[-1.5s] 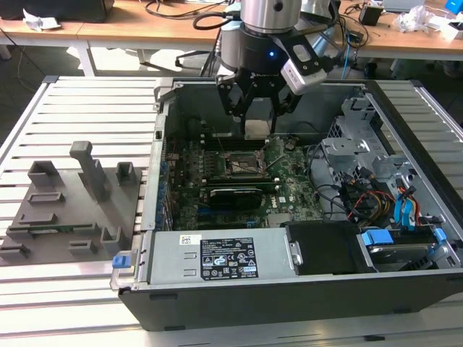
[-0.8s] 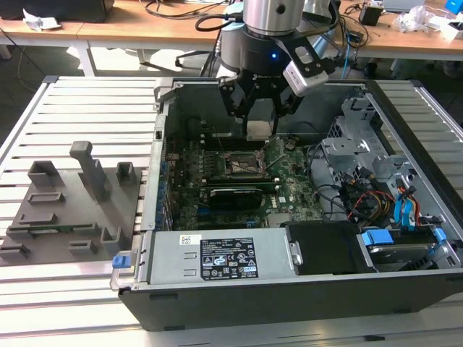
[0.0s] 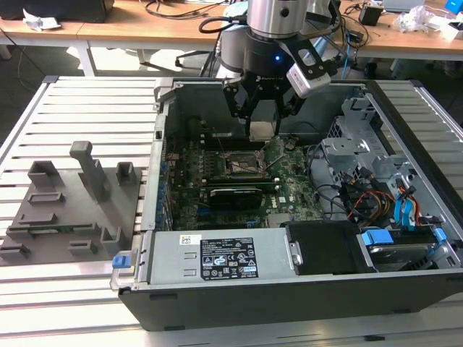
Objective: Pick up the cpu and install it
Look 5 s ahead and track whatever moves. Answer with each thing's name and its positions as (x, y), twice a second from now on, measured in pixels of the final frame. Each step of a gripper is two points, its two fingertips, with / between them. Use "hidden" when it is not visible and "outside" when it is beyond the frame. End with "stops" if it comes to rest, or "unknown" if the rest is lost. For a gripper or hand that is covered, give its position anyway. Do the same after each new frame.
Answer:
square silver CPU: (262, 131) (262, 133) (262, 134) (261, 136) (259, 137) (255, 137) stops
gripper: (273, 133)/(248, 134) (273, 134)/(249, 135) (272, 136)/(248, 137) (272, 138)/(248, 139) (270, 139)/(247, 140) (266, 139)/(243, 140) stops

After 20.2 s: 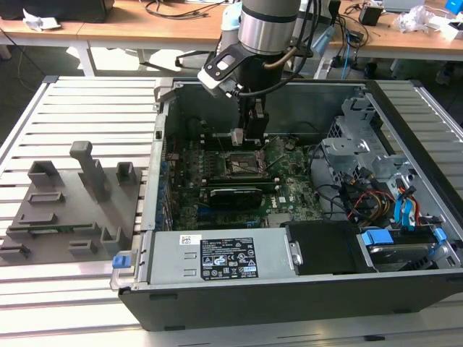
gripper: (246, 148)/(243, 132) (250, 148)/(247, 132) (251, 148)/(247, 132) (250, 149)/(247, 134) (250, 151)/(247, 136) (250, 153)/(247, 137) (250, 153)/(247, 138) stops

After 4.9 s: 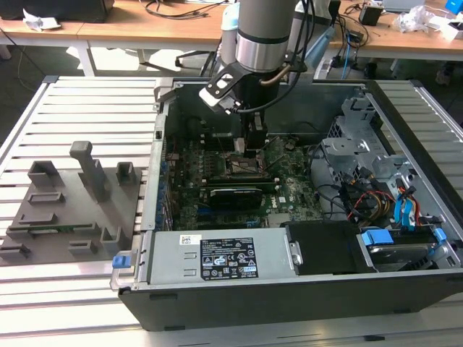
square silver CPU: (245, 146) (245, 148) (245, 151) (244, 156) (244, 161) stops
gripper: (249, 156)/(245, 141) (248, 158)/(245, 143) (248, 160)/(245, 145) (247, 161)/(244, 146) (245, 171)/(243, 157) stops

